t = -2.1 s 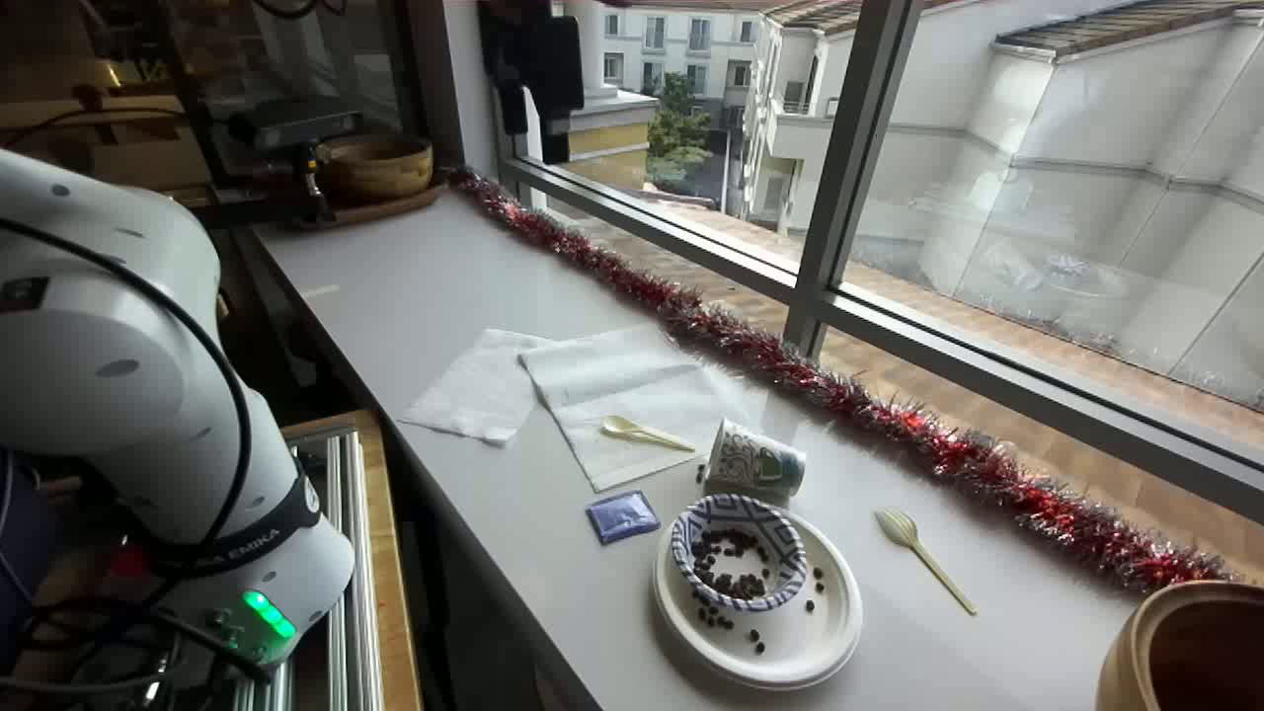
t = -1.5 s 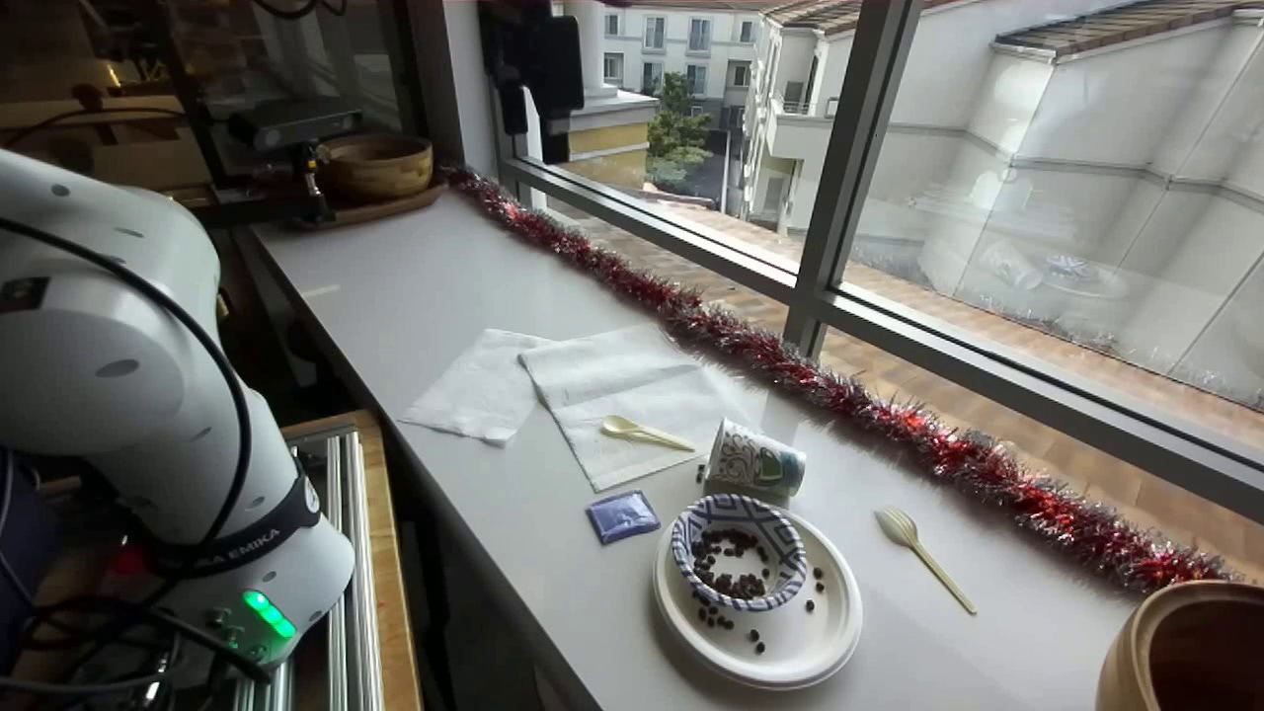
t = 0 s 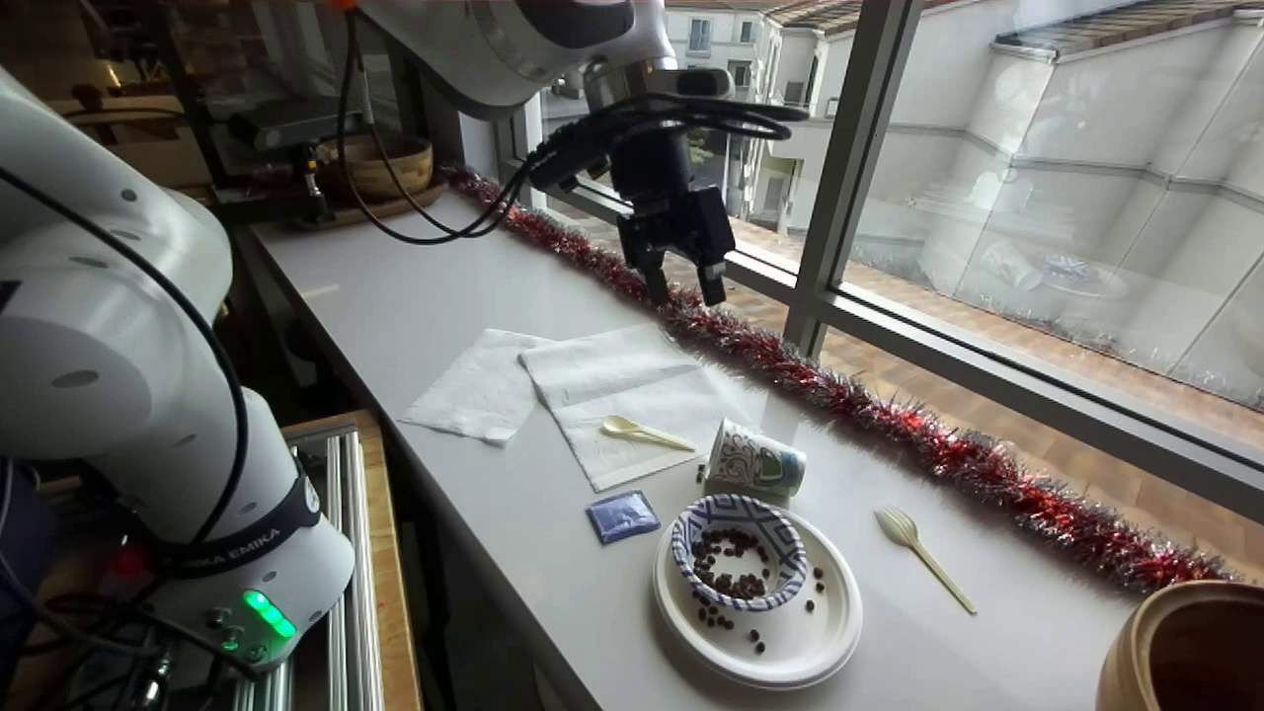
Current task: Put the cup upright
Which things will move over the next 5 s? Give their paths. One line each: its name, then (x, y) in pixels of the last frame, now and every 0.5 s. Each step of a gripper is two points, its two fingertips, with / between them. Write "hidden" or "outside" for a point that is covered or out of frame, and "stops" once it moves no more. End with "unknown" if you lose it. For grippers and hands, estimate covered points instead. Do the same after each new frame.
gripper: (715, 300)/(665, 302) (738, 358)/(690, 360) (735, 404)/(690, 404) (739, 408)/(693, 408) (734, 423)/(687, 424) (756, 433)/(708, 442) (769, 441)/(724, 453) (765, 445)/(738, 453) (761, 438)/(758, 439) (764, 435)/(760, 436) (760, 450)/(757, 449)

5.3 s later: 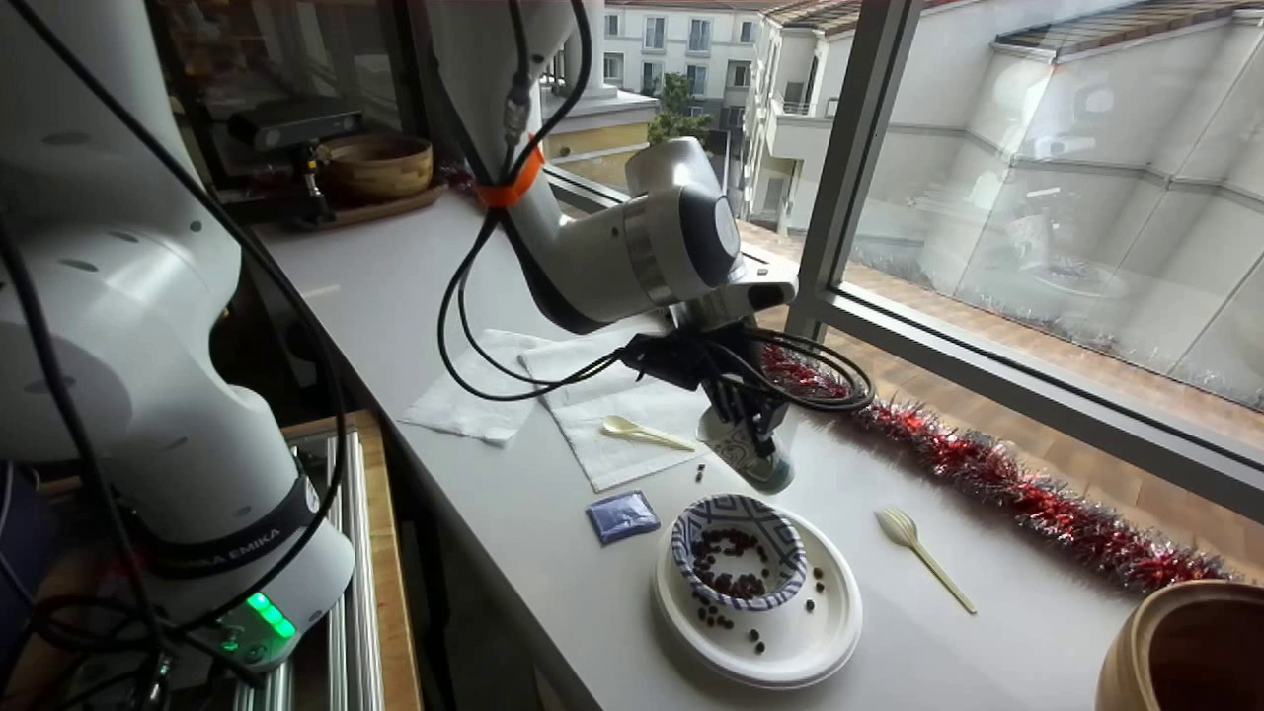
patterned paper cup: (745, 446) (727, 435) (723, 431) (737, 423) (759, 423) (782, 426) (806, 442) (820, 444) stops
gripper: (765, 452)/(762, 451) (735, 454)/(733, 451) (725, 443)/(723, 440) (742, 444)/(740, 440) (755, 424)/(754, 420) (771, 429)/(771, 424) (791, 471)/(792, 467) (806, 473)/(807, 469) (812, 483)/(820, 459) (835, 485)/(845, 431) (836, 458)/(832, 396)

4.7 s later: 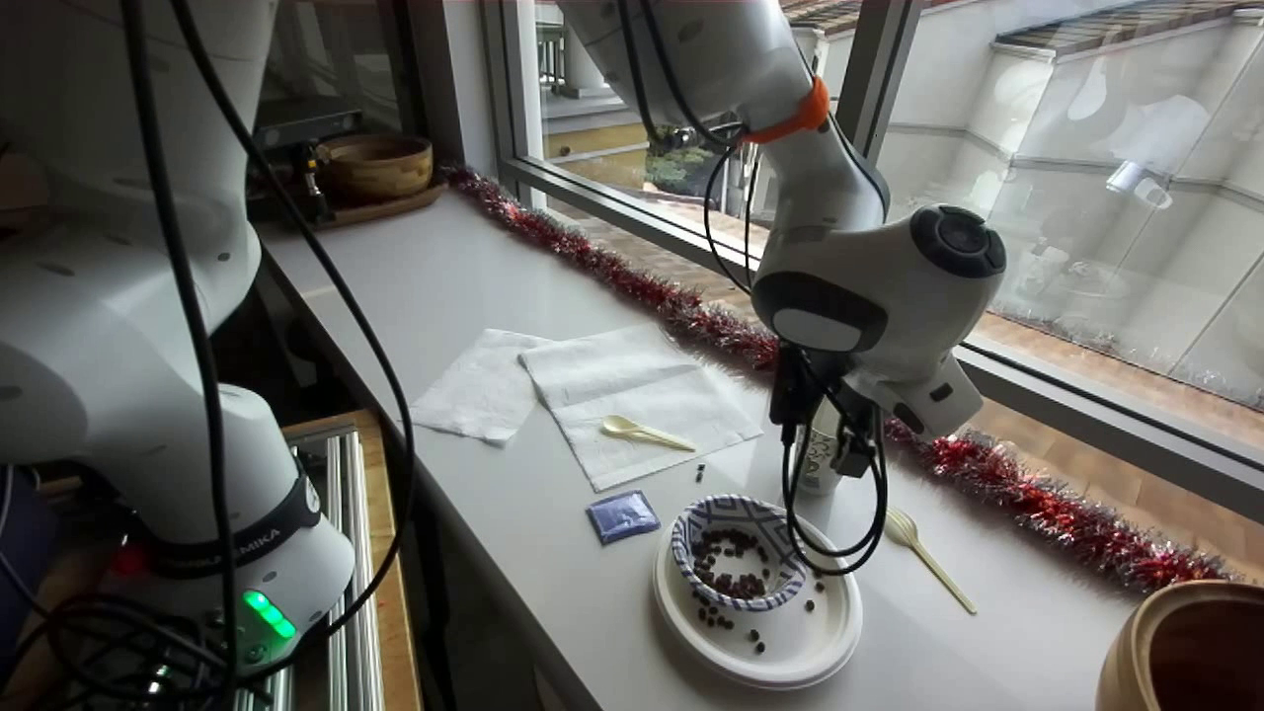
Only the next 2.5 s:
gripper: (837, 467)/(839, 407) (830, 473)/(826, 408) (810, 448)/(786, 387) (745, 384)/(705, 346) (707, 361)/(662, 334) (707, 361)/(662, 335)

